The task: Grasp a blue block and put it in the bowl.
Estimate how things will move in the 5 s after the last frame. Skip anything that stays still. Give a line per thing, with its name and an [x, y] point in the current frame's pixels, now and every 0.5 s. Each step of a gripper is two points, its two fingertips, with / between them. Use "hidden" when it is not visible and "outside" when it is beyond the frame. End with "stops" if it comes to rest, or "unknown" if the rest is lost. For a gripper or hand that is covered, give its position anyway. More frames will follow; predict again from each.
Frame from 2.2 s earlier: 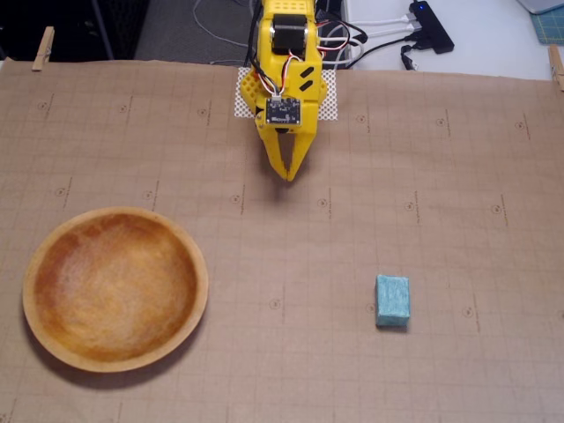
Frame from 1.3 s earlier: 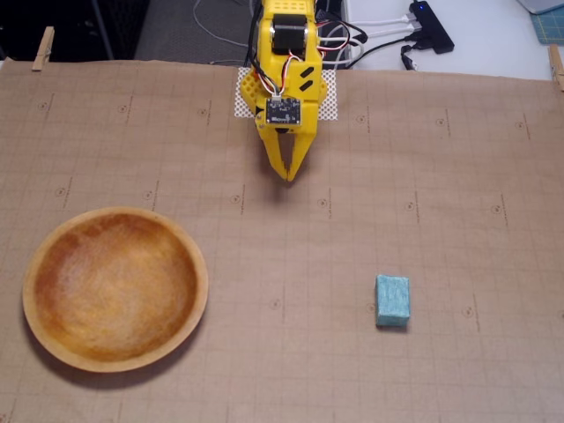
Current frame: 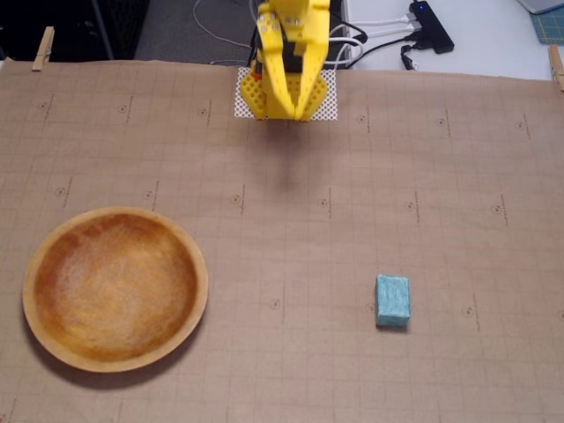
gripper: [295, 121]/[295, 121] [298, 91]/[298, 91] [300, 138]/[300, 138] [319, 200]/[319, 200] [326, 256]/[326, 256] [326, 277]/[278, 280] [356, 265]/[263, 280] [376, 268]/[288, 289] [408, 250]/[328, 282] [404, 248]/[329, 281] [407, 254]/[330, 286]

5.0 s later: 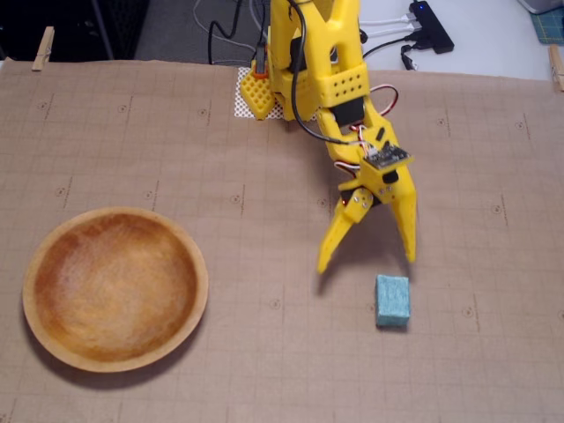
blue block: [392, 300] [392, 300] [392, 300] [392, 300] [392, 300] [395, 300] [401, 299] [407, 298] [411, 285] [419, 237] [398, 172]
gripper: [407, 254]/[330, 286] [414, 274]/[338, 307] [419, 287]/[343, 320] [419, 290]/[343, 322] [419, 290]/[344, 322] [420, 292]/[350, 322] [423, 300]/[396, 312] [422, 301]/[403, 309] [418, 300]/[399, 307] [433, 241]/[413, 249] [421, 175]/[400, 183]

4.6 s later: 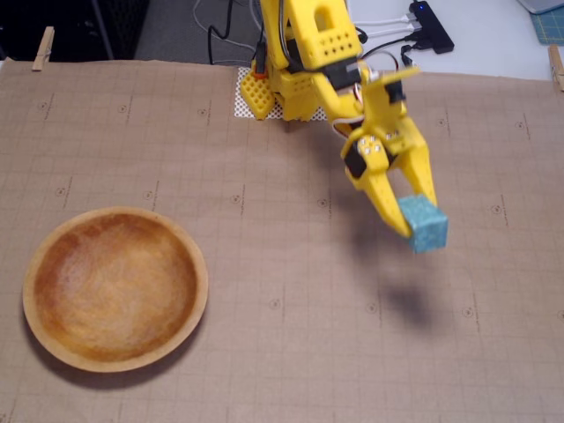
blue block: [422, 224] [392, 160] [307, 138] [237, 167] [219, 212] [150, 236] [134, 259] [126, 271] [120, 281] [114, 291] [113, 293]
gripper: [436, 226]/[415, 234] [408, 165]/[386, 173] [323, 148]/[298, 149] [251, 178]/[227, 173] [233, 223]/[210, 217] [157, 251]/[137, 242] [140, 276]/[122, 266] [139, 289]/[121, 280] [142, 292]/[125, 282] [143, 296]/[101, 274] [149, 296]/[93, 268]

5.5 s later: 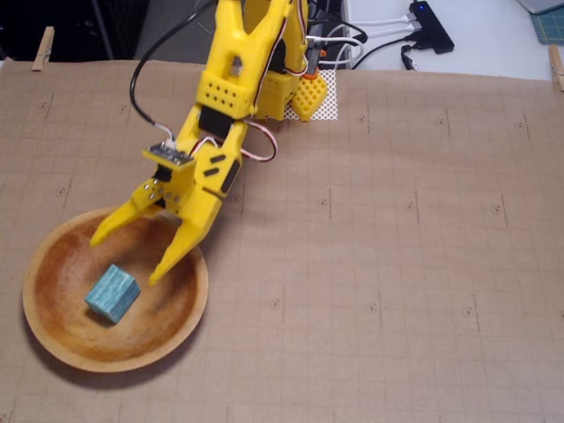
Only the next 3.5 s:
gripper: [150, 280]/[93, 252] [179, 239]/[113, 214] [279, 201]/[218, 195] [288, 159]/[283, 159] [288, 160]/[288, 160] [286, 165]/[286, 165] [285, 178]/[285, 178] [284, 184]/[284, 184]

